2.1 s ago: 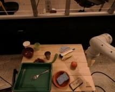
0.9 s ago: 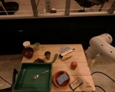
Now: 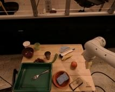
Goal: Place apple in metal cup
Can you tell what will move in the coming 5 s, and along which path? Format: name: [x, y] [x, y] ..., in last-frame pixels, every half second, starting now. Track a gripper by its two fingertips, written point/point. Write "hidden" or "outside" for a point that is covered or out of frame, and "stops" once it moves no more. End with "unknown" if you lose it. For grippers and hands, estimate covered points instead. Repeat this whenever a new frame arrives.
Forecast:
robot's right gripper: [88, 69]/[83, 56] [86, 70]/[80, 57] [85, 70]/[79, 58] [84, 70]/[77, 58] [84, 70]/[76, 59] [83, 70]/[75, 60] [82, 70]/[74, 60] [82, 71]/[74, 61] [82, 71]/[74, 61] stops

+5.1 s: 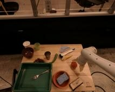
robot's right gripper: [81, 71]/[73, 62] [80, 71]/[73, 62] [80, 72]/[73, 62] [80, 72]/[73, 62] [80, 72]/[73, 62] [80, 72]/[73, 62] [80, 72]/[73, 63] [80, 72]/[73, 63] [79, 69]/[75, 65] [77, 67]/[77, 66] [77, 66]/[77, 65]

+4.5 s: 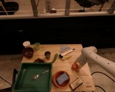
red apple: [75, 66] [75, 66] [75, 65] [73, 63] [69, 61] [65, 59] [61, 58] [58, 57] [55, 56] [53, 55] [51, 54]
robot's right gripper: [77, 67]/[77, 66] [77, 66]/[77, 65] [76, 64]/[76, 63] [74, 62]/[73, 62] [70, 60]/[69, 60] [66, 58]/[65, 58] [62, 57]/[61, 56] [58, 56]/[57, 56] [56, 55]/[55, 55] [53, 54]/[53, 54] [52, 54]/[51, 53]

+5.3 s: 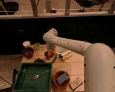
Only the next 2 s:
red apple: [50, 54] [49, 54] [49, 54] stops
robot's right gripper: [51, 53]/[51, 53] [50, 53]/[49, 53] [49, 53]/[49, 53] stops

